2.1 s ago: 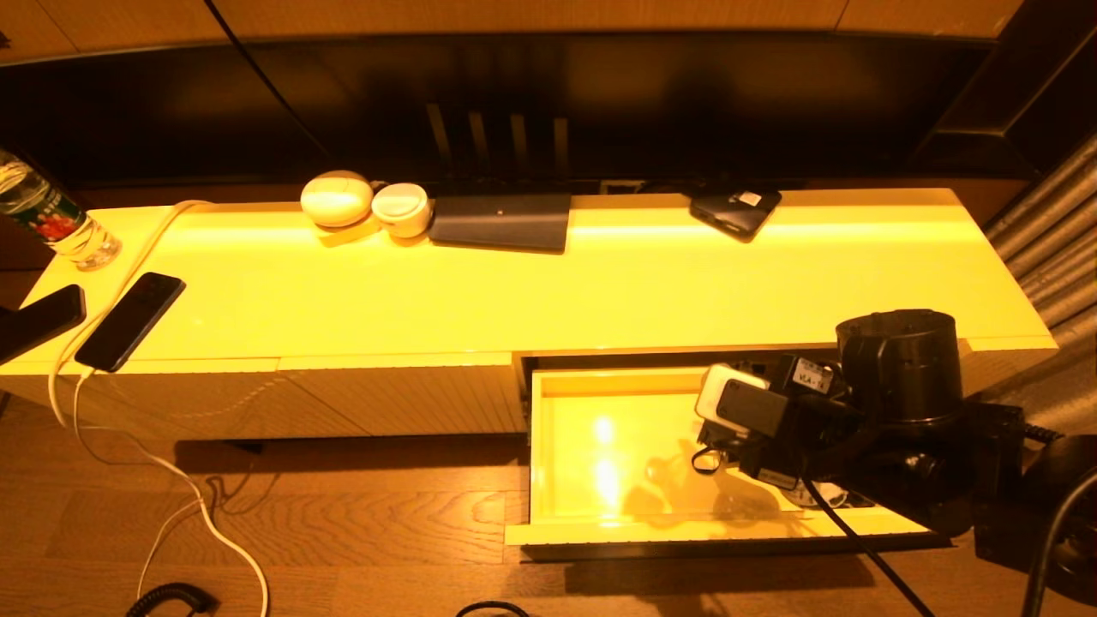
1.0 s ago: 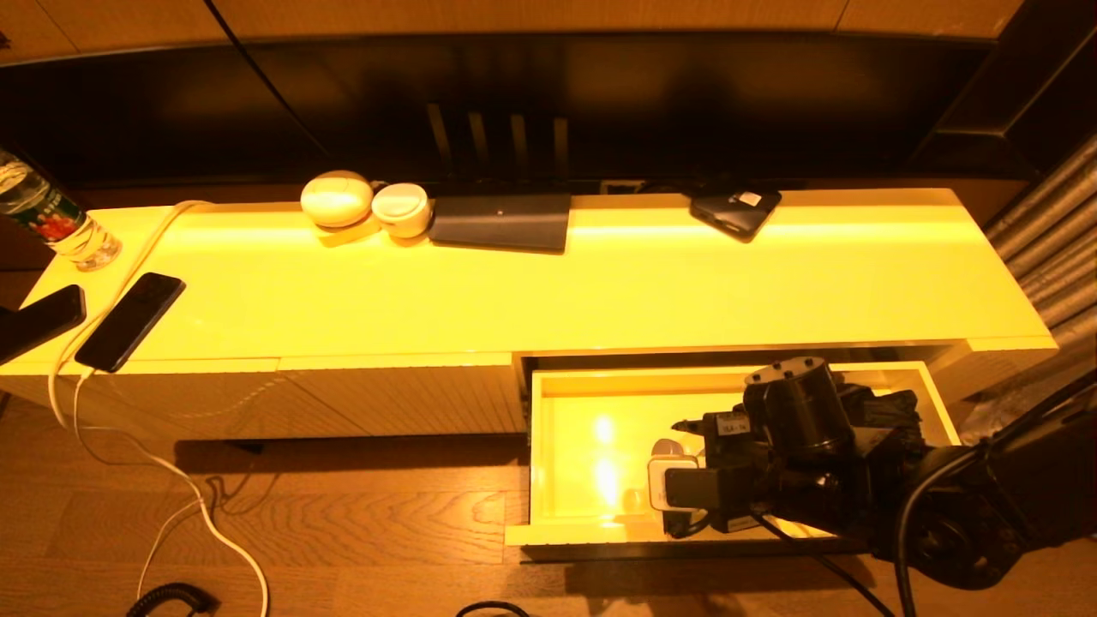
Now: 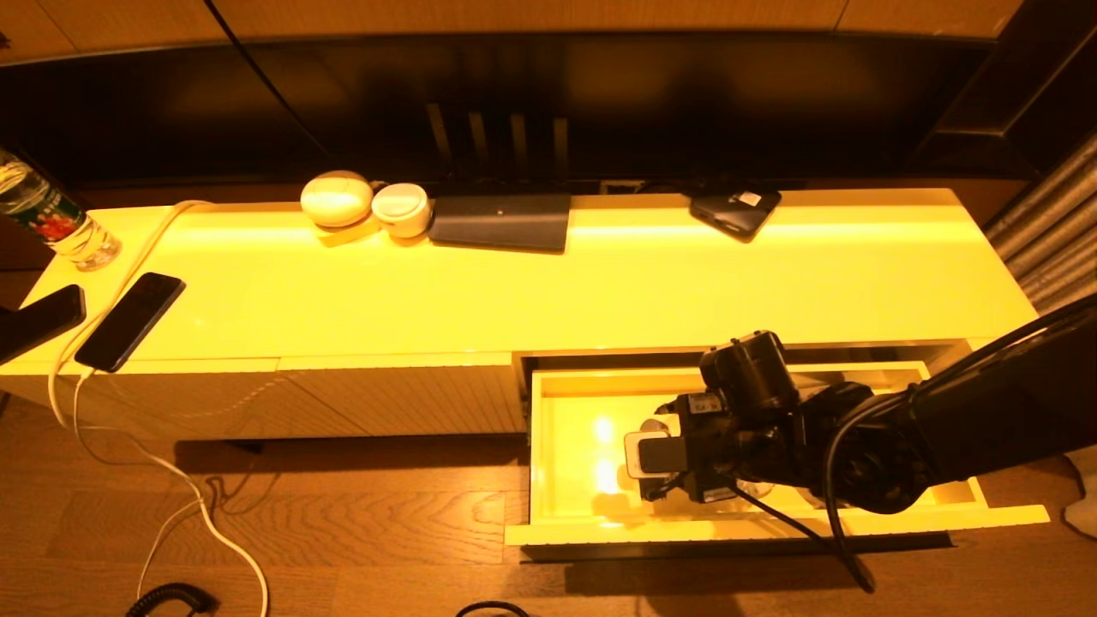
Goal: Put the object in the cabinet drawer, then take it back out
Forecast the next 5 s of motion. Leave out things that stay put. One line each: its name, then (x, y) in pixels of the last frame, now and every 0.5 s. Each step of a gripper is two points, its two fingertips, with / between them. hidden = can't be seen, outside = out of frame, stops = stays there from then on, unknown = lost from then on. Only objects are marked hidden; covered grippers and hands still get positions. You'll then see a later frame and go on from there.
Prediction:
clear plastic bottle with white label: (701, 466) (677, 469) (675, 470) (675, 470) (675, 470) (675, 470) (675, 470) (676, 470) (677, 468) (675, 454) (673, 439)
white cabinet drawer with dark handle: (752, 459) (752, 459) (752, 459) (752, 459) (752, 459) (752, 459) (752, 459) (752, 459) (752, 457) (750, 444) (747, 429)
black folded umbrella: (831, 444) (831, 444) (831, 444) (831, 444) (831, 444) (831, 444) (831, 444) (831, 444) (831, 442) (827, 429) (824, 415)
robot's right gripper: (656, 455)/(650, 395) (640, 454)/(633, 380) (661, 407)/(663, 323) (751, 395)/(769, 350) (884, 504)/(886, 502) outside outside outside (826, 600)/(827, 599) (778, 540)/(779, 539) (753, 489)/(755, 489)

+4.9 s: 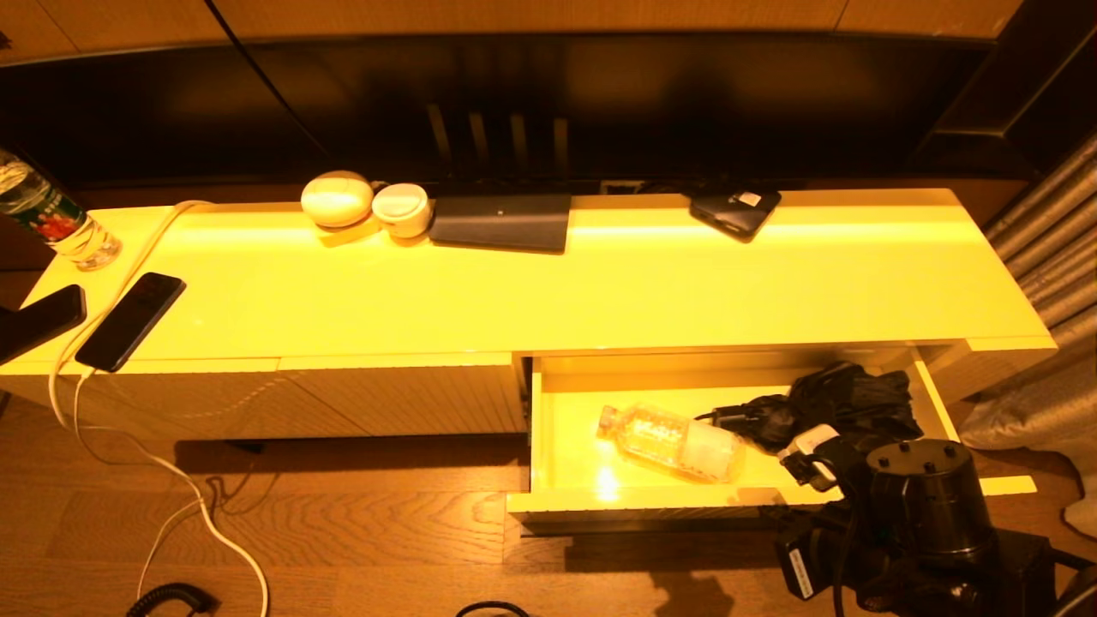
clear plastic bottle with white label: (674, 442) (668, 421) (665, 406) (661, 386) (658, 366) hidden hidden hidden hidden hidden hidden
white cabinet drawer with dark handle: (747, 432) (744, 409) (740, 396) (736, 377) (732, 359) (728, 345) (725, 336) stops
black folded umbrella: (825, 418) (817, 395) (812, 384) (806, 366) (800, 348) hidden hidden hidden hidden hidden hidden
robot's right gripper: (755, 493)/(757, 492) (742, 462)/(744, 462) (733, 448)/(735, 447) (727, 421)/(729, 420) (726, 396)/(727, 395) (720, 374)/(721, 373) (718, 359)/(720, 358) (721, 355)/(723, 354) (767, 365)/(769, 365) (932, 452)/(934, 451) (1022, 527)/(1025, 526)

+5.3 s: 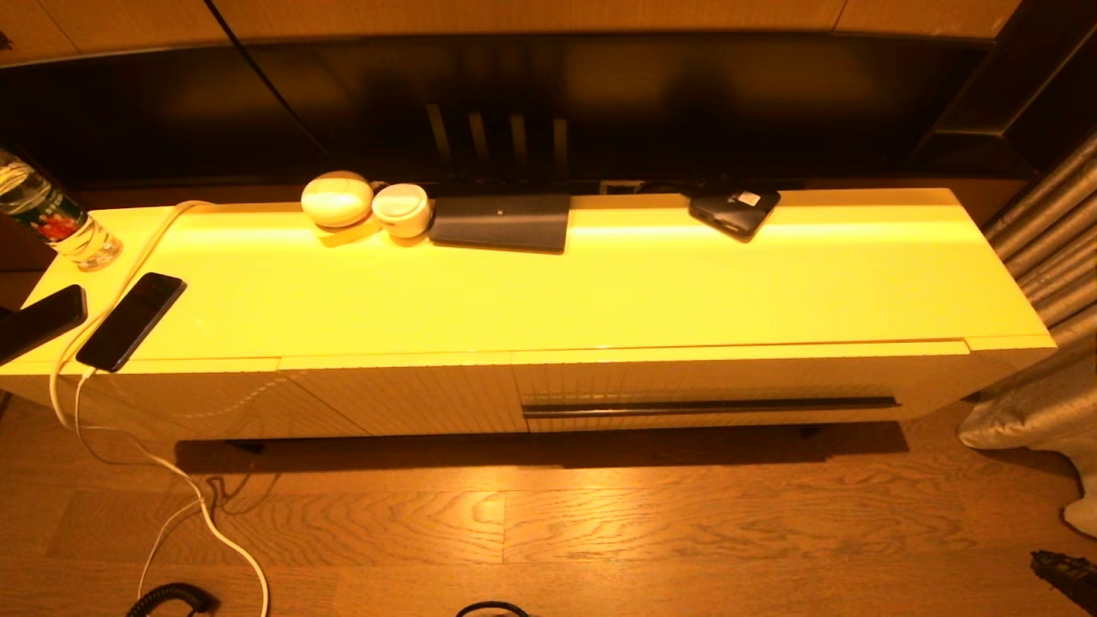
robot's right gripper: (1042, 536)/(1044, 535) (1027, 540)/(1029, 539) (1028, 534)/(1030, 534) (1007, 566)/(1009, 565) (919, 541)/(920, 539) (809, 480)/(810, 478) (764, 518)/(769, 463) (772, 554)/(762, 472) (770, 544)/(755, 459) (765, 518)/(751, 437) (748, 478)/(740, 403)

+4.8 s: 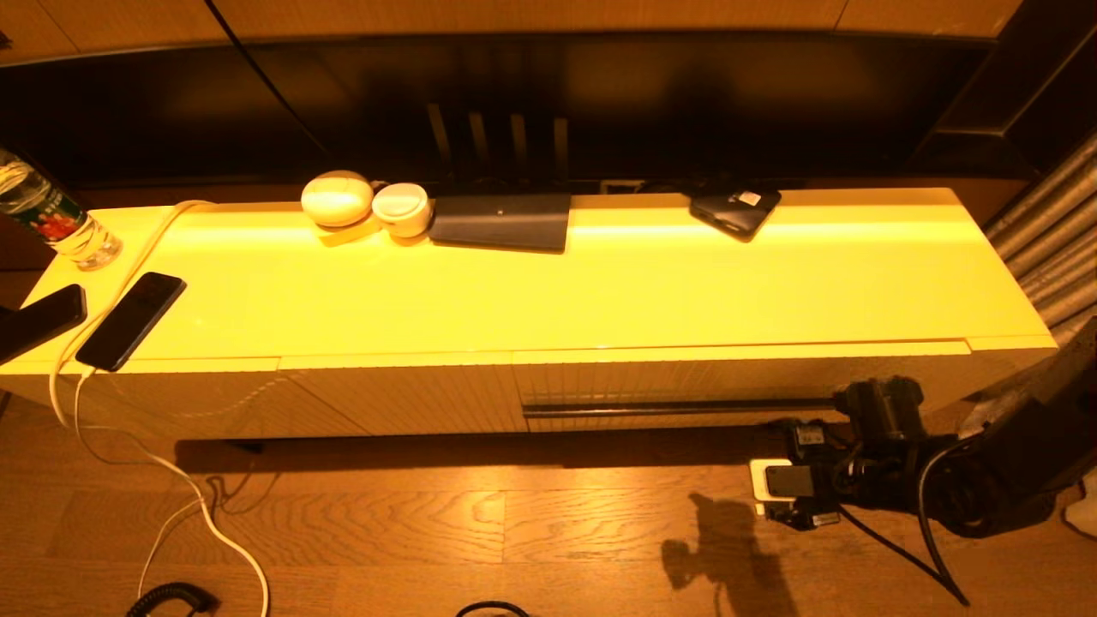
clear plastic bottle with white label: hidden hidden hidden hidden hidden hidden (656, 362) (660, 405) (661, 412) stops
white cabinet drawer with dark handle: (723, 329) (723, 329) (723, 329) (723, 329) (723, 329) (723, 329) (730, 357) (739, 395) (741, 402) stops
black folded umbrella: hidden hidden hidden hidden hidden hidden (799, 346) (813, 384) (815, 391) stops
robot's right gripper: (753, 489)/(743, 413) (745, 474)/(737, 400) (740, 466)/(733, 395) (731, 449)/(727, 382) (727, 444)/(724, 378) (729, 462)/(723, 395) (738, 513)/(728, 438) (762, 576)/(743, 489) (785, 613)/(759, 516) (811, 575)/(809, 473) (907, 548)/(927, 517)

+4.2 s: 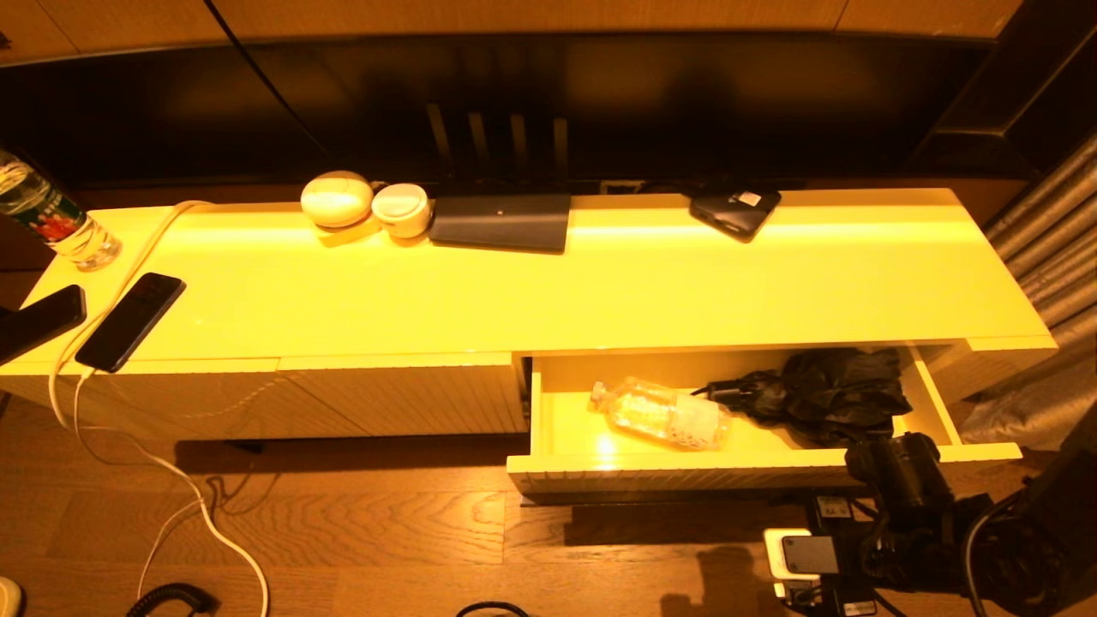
clear plastic bottle with white label: (662, 415) (662, 415) (662, 415) (662, 415) (662, 415) (662, 415) (662, 415) (663, 426) (660, 457) (662, 471) (662, 471)
white cabinet drawer with dark handle: (742, 405) (742, 405) (742, 405) (742, 405) (742, 405) (742, 405) (742, 405) (745, 416) (749, 443) (752, 458) (752, 459)
black folded umbrella: (816, 394) (816, 394) (816, 394) (816, 394) (816, 394) (816, 394) (816, 395) (819, 404) (827, 429) (831, 443) (831, 444)
robot's right gripper: (786, 595)/(766, 496) (849, 562)/(863, 490) (947, 536)/(948, 534) (892, 467)/(894, 467) (805, 403)/(807, 404) (759, 409)/(761, 409) (759, 433)/(760, 433) (772, 470)/(774, 470) (778, 512)/(780, 512) (780, 528)/(782, 529) (793, 428)/(795, 428)

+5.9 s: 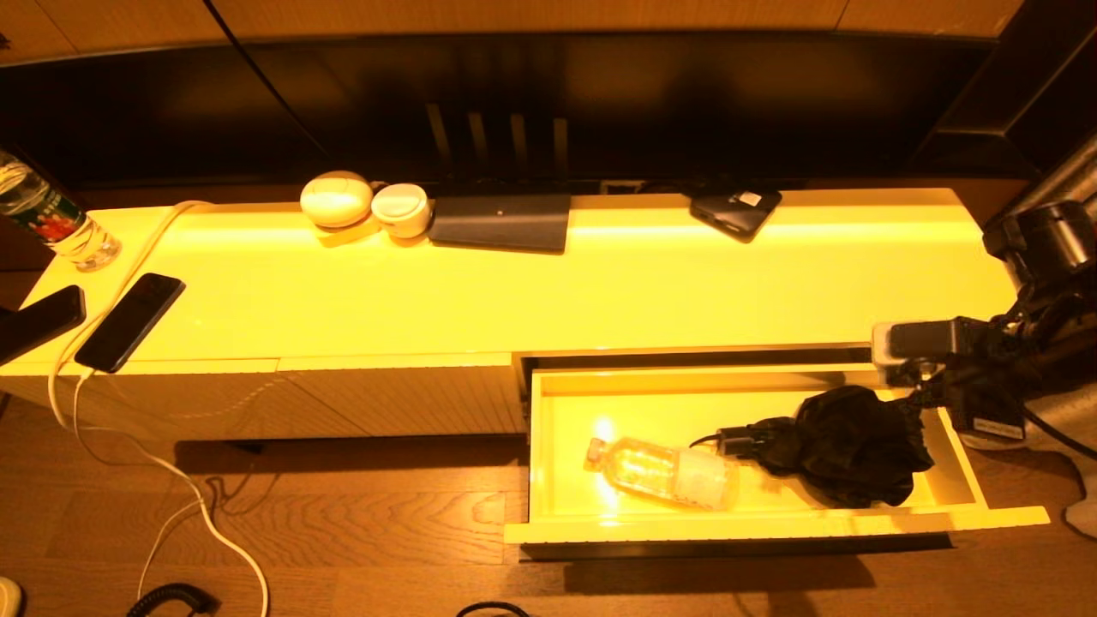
robot's right gripper: (909, 380)/(909, 379) (894, 407)/(893, 405) (880, 408)/(879, 406) (895, 420)/(883, 393) (899, 436)/(872, 376) (890, 439)/(858, 370) (878, 437)/(847, 367) (871, 448)/(840, 379) (867, 451)/(837, 386) (853, 432)/(843, 406) (854, 430)/(846, 409)

